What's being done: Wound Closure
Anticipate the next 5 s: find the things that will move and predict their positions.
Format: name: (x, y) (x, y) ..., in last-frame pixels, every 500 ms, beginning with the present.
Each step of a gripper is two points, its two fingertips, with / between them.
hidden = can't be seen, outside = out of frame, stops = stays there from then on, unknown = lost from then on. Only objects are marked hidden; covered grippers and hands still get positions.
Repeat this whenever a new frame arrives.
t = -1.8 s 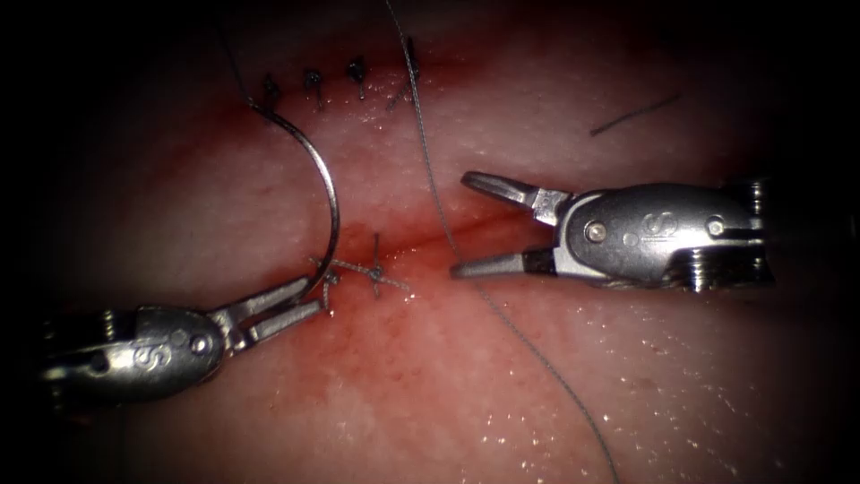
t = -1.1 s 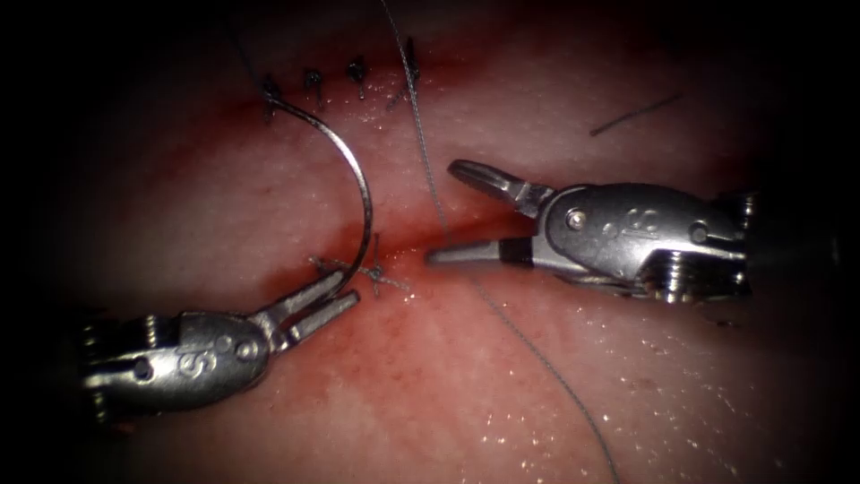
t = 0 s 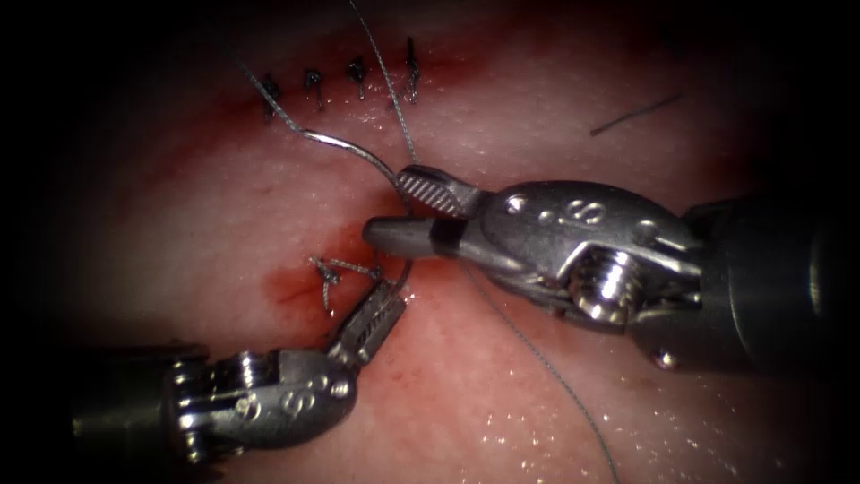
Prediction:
curved suture needle: (384, 206) (398, 226) (406, 226) (405, 249) (401, 263) (392, 258) (360, 254) (353, 258) (355, 263) (359, 263) (363, 264)
grey suture thread: (425, 199) (414, 196) (410, 191) (402, 200) (394, 205) (399, 208) (397, 230) (394, 242) (392, 249) stops
left gripper: (387, 284)/(402, 302) (361, 262)/(418, 321) (302, 218)/(418, 359) (348, 205)/(391, 335) (402, 233)/(424, 332) (423, 261)/(430, 293) (415, 257)/(419, 274) (413, 256)/(417, 272) (413, 258)/(419, 272) stops
right gripper: (400, 176)/(364, 231) (400, 174)/(380, 204) (408, 152)/(392, 175) (395, 162)/(385, 189) (386, 168)/(380, 200) (383, 172)/(378, 203) (378, 167)/(371, 219) (367, 145)/(351, 227) (357, 124)/(335, 230) (337, 141)/(317, 218) (327, 162)/(312, 211)

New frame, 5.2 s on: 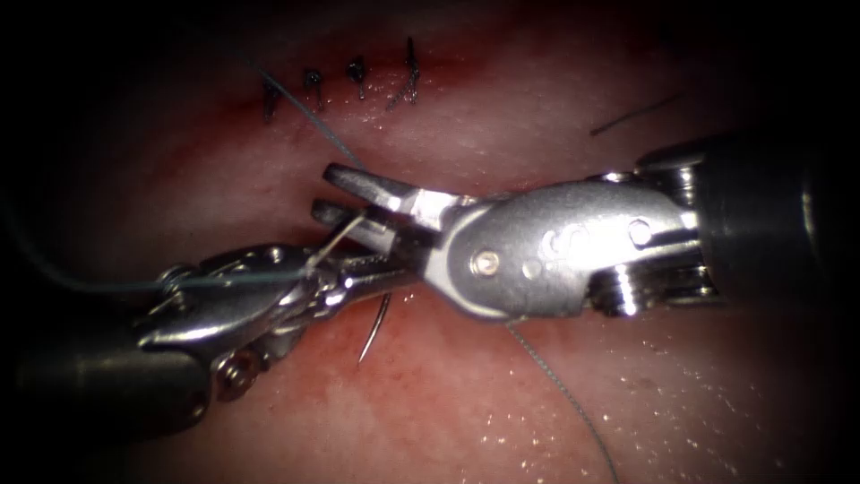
curved suture needle: (364, 265) (450, 261) (480, 189) (504, 131) (507, 127) (510, 124) (512, 120) (515, 117) (501, 126) (480, 139) (453, 154)
grey suture thread: (390, 253) (399, 242) (416, 229) (431, 217) (434, 212) (438, 208) (427, 212) (357, 253) (308, 211) (273, 195) (249, 196)
left gripper: (419, 259)/(426, 274) (336, 221)/(392, 325) (375, 247)/(424, 352) (414, 270)/(457, 374) (454, 285)/(493, 375) (493, 299)/(528, 377) (519, 330)/(545, 388) (485, 425)/(486, 437) outside outside outside
right gripper: (325, 172)/(313, 210) (398, 173)/(391, 206) (433, 102)/(428, 132) (462, 43)/(459, 71) (467, 34)/(465, 61) (473, 25)/(470, 52) (477, 17)/(475, 44) (480, 15)/(477, 43) (461, 28)/(457, 56) (435, 49)/(431, 77) (405, 74)/(403, 101)

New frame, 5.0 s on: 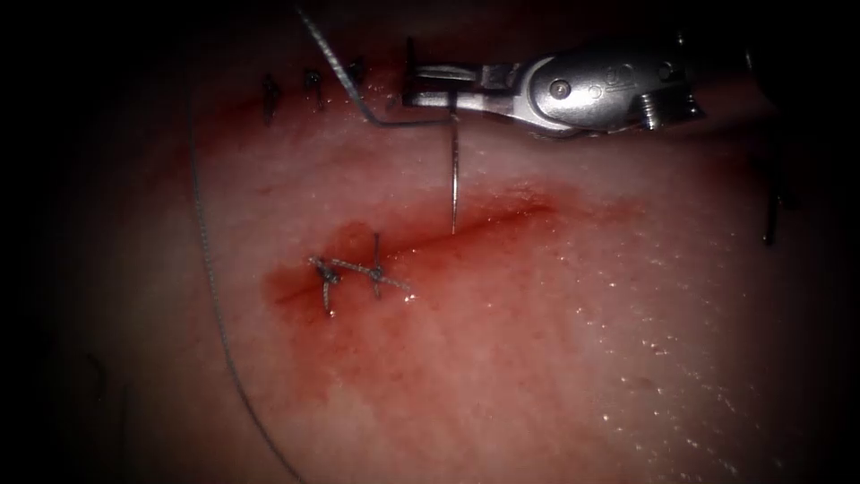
curved suture needle: (454, 153) (433, 158) (428, 149) (424, 153) (417, 170) (412, 196) (413, 231) (425, 246) (433, 239) (428, 232) (424, 224)
grey suture thread: (249, 195) (255, 218) (258, 228) (258, 234) (256, 252) (252, 282) (258, 307) (277, 307) (282, 277) (272, 240) (263, 204)
left gripper: outside (281, 391)/(300, 444) (360, 340)/(381, 386) (418, 317)/(437, 352) (423, 306)/(439, 334) (428, 302)/(444, 329) (433, 295)/(447, 319) (439, 283)/(454, 303) (441, 287)/(456, 307) (439, 310)/(451, 327) (437, 333)/(445, 347)
right gripper: (407, 73)/(404, 100) (382, 88)/(379, 117) (374, 89)/(374, 117) (370, 98)/(371, 126) (362, 117)/(363, 143) (356, 150)/(359, 174) (357, 193)/(359, 215) (374, 204)/(376, 226) (383, 193)/(384, 216) (379, 180)/(380, 203) (375, 168)/(375, 190)

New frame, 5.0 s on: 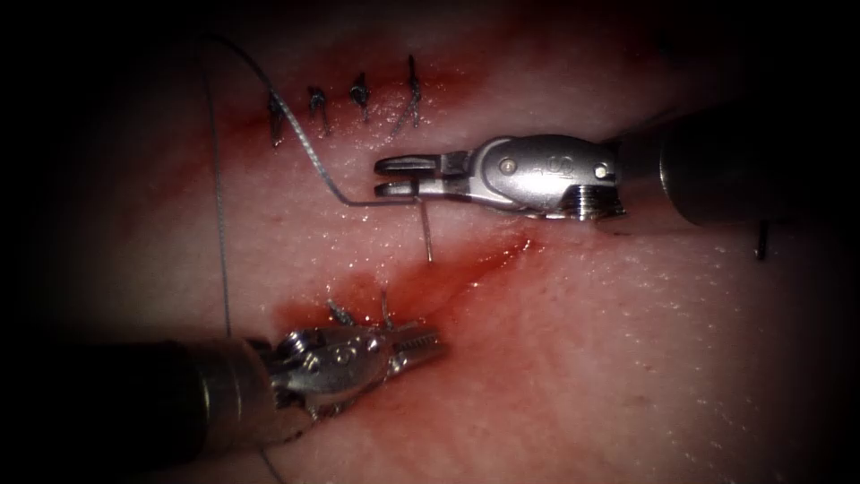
curved suture needle: (423, 223) (413, 249) (408, 275) (421, 274) (419, 257) (413, 242) (413, 241) (413, 270) (433, 305) (443, 283) (447, 269)
grey suture thread: (262, 202) (259, 248) (251, 272) (267, 259) (256, 223) (247, 198) (247, 192) (254, 195) (262, 192) (267, 187) (273, 184)
left gripper: (437, 335)/(445, 348) (433, 336)/(440, 352) (431, 340)/(437, 357) (430, 342)/(437, 358) (433, 344)/(440, 360) (443, 344)/(449, 358) (445, 346)/(450, 359) (439, 350)/(445, 364) (433, 361)/(439, 374) (428, 357)/(439, 381) (445, 309)/(469, 367)
right gripper: (375, 167)/(375, 190) (361, 197)/(364, 221) (357, 225)/(360, 248) (374, 221)/(376, 245) (368, 203)/(370, 225) (345, 173)/(345, 195) (345, 171)/(344, 194) (353, 222)/(355, 239) (382, 238)/(388, 265) (415, 194)/(426, 234) (445, 171)/(453, 210)

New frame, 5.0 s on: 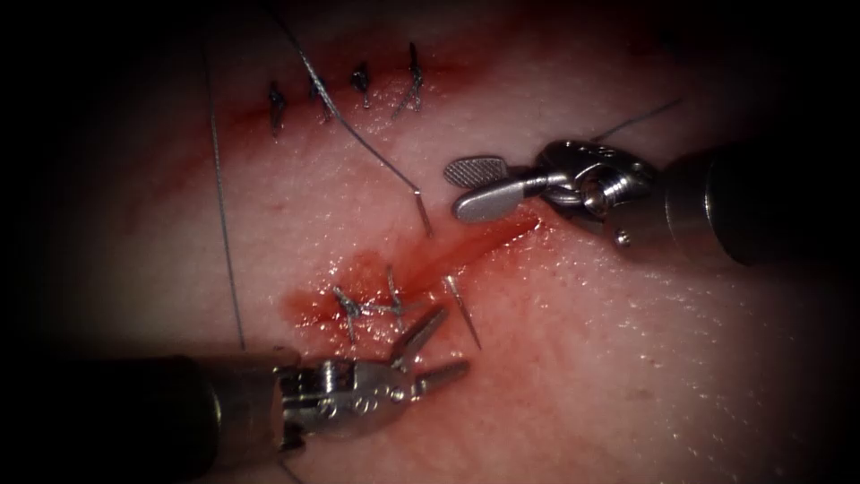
curved suture needle: (447, 269) (450, 269) (445, 259) (459, 315) (484, 383) (448, 321) (398, 202) (414, 200) (456, 239) (458, 243) (471, 255)
grey suture thread: (273, 184) (274, 179) (279, 175) (281, 196) (290, 207) (301, 209) (310, 215) (313, 217) (316, 226) stops
left gripper: (445, 309)/(469, 367) (465, 269)/(497, 351) (485, 302)/(496, 320) (512, 354)/(519, 371) (526, 435)/(530, 447) (479, 384)/(487, 407) (438, 273)/(449, 300) (465, 279)/(475, 304) (506, 317)/(516, 339) (498, 312)/(514, 346) (461, 293)/(510, 391)
right gripper: (445, 171)/(453, 210) (445, 169)/(453, 208) (449, 169)/(456, 210) (453, 178)/(456, 218) (453, 194)/(454, 227) (456, 209)/(458, 237) (467, 215)/(472, 245) (480, 209)/(489, 245) (470, 194)/(479, 223) (445, 214)/(454, 239) (440, 217)/(445, 239)

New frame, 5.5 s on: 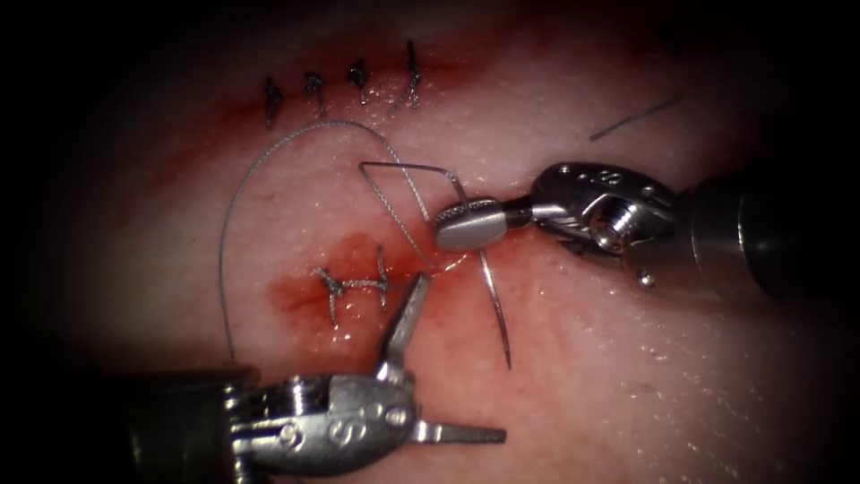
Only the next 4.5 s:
curved suture needle: (484, 266) (484, 265) (485, 264) (481, 259) (460, 238) (438, 217) (428, 224) (423, 244) (418, 262) (425, 249)
grey suture thread: (317, 227) (314, 229) (311, 231) (309, 234) (308, 238) (308, 242) (304, 248) stops
left gripper: (423, 274)/(505, 436) (428, 269)/(481, 377) (433, 264)/(457, 317) (436, 262)/(437, 272) (431, 272)/(431, 282) (427, 283)/(425, 292) (425, 287)/(422, 298) (419, 291)/(415, 302) (420, 304)/(416, 320) (452, 383)/(453, 398)
right gripper: (434, 219)/(437, 238) (431, 212)/(435, 232) (428, 206)/(433, 226) (423, 195)/(428, 216) (410, 170)/(412, 192) (396, 145)/(396, 169) (388, 151)/(386, 176) (383, 178)/(382, 204) (380, 211)/(381, 235) (389, 199)/(389, 222)

